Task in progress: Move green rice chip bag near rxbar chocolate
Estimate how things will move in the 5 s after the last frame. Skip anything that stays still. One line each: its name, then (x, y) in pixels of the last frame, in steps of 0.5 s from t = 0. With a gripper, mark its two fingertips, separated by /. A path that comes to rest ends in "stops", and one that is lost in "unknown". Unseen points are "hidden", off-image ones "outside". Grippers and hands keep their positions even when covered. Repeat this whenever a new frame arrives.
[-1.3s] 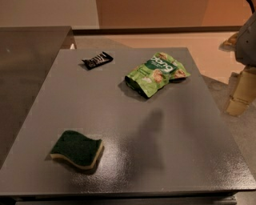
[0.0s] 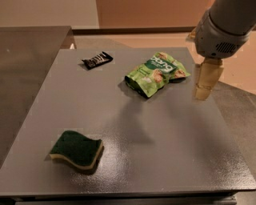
green rice chip bag: (156, 74) (156, 74) (156, 74) (156, 74) (156, 74) (156, 74) (154, 73) (141, 67) (128, 64) (117, 62) (116, 60)
robot gripper: (200, 99)/(188, 40) (182, 95)/(168, 41) (164, 90)/(149, 42) (159, 92)/(143, 48) (159, 93)/(142, 52) (156, 90)/(142, 59) (154, 84)/(145, 63) (140, 74)/(133, 60) (126, 70)/(120, 57) (115, 67)/(109, 54) (114, 65)/(107, 52)

